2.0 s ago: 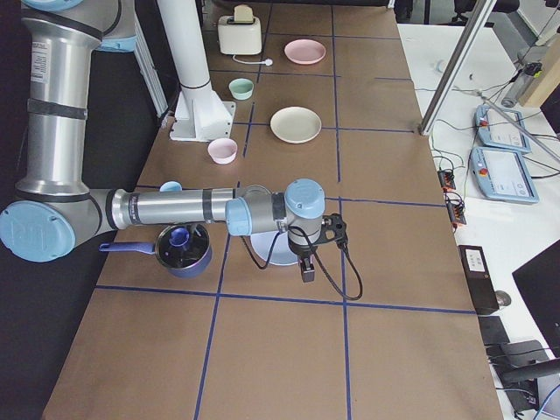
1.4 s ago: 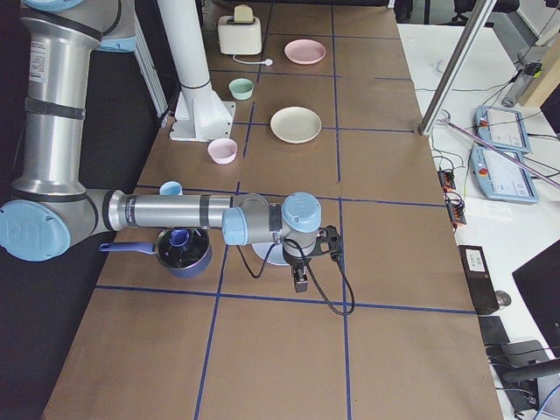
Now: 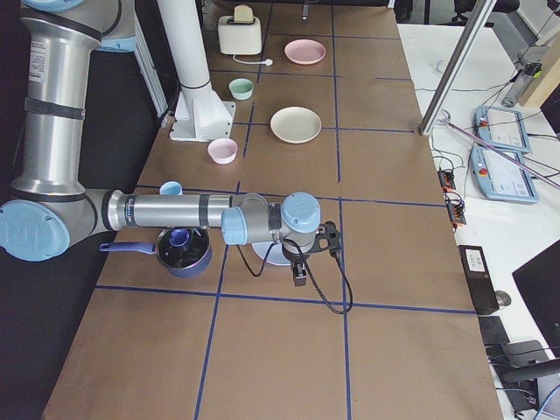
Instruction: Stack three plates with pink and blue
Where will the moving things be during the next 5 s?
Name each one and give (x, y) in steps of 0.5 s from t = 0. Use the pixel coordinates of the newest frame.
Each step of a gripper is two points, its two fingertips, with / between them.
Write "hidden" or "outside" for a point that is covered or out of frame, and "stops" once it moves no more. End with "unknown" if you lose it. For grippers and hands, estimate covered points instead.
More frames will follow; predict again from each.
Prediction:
pink plate: (304, 52) (304, 52) (304, 52) (304, 62) (303, 76) (302, 90) (299, 105) (294, 121) stops
robot's left gripper: (304, 31)/(304, 37) (307, 42)/(306, 47) (305, 47)/(304, 51) (304, 50)/(304, 54) (308, 54)/(308, 54) (308, 79)/(308, 79) (294, 106)/(294, 106) (292, 109)/(292, 109) (298, 90)/(299, 91) (303, 73)/(303, 74) (302, 72)/(303, 73)
robot's right gripper: (292, 250)/(297, 279) (292, 250)/(297, 279) (292, 250)/(297, 279) (292, 251)/(297, 280) (291, 251)/(296, 280) (291, 252)/(295, 281) (291, 251)/(295, 280) (291, 250)/(295, 279) (297, 235)/(301, 262) (297, 238)/(298, 264) (286, 251)/(286, 274)

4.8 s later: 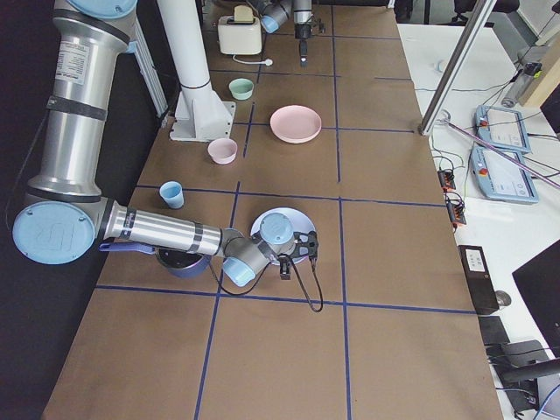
blue plate: (283, 236) (283, 236) (287, 203) (291, 165) (295, 127) (293, 118) (291, 119) (294, 119) stops
robot's left gripper: (303, 72)/(303, 73) (302, 71)/(303, 73) (302, 70)/(303, 71) (301, 62)/(302, 62) (301, 61)/(302, 61) (301, 62)/(302, 62) (302, 62)/(302, 62) (301, 63)/(302, 63) (302, 63)/(302, 63) (304, 61)/(303, 63) (312, 43)/(307, 48)
robot's right gripper: (288, 247)/(288, 272) (285, 257)/(284, 270) (286, 259)/(286, 260) (300, 202)/(300, 203) (295, 146)/(295, 147) (287, 134)/(287, 135) (288, 137)/(287, 138) (289, 136)/(289, 137) (292, 134)/(290, 138) (301, 134)/(295, 151) (310, 183)/(310, 204)

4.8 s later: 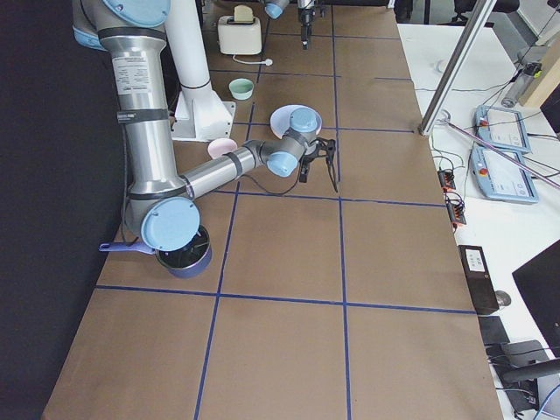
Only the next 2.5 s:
robot's left gripper: (309, 53)/(305, 56) (314, 26)/(308, 33) (310, 5)/(304, 12) (303, 2)/(299, 8) stops
robot's right gripper: (308, 162)/(305, 182) (309, 215)/(313, 240) (302, 250)/(309, 278) (294, 259)/(301, 288) (290, 262)/(296, 291) (288, 265)/(294, 294)

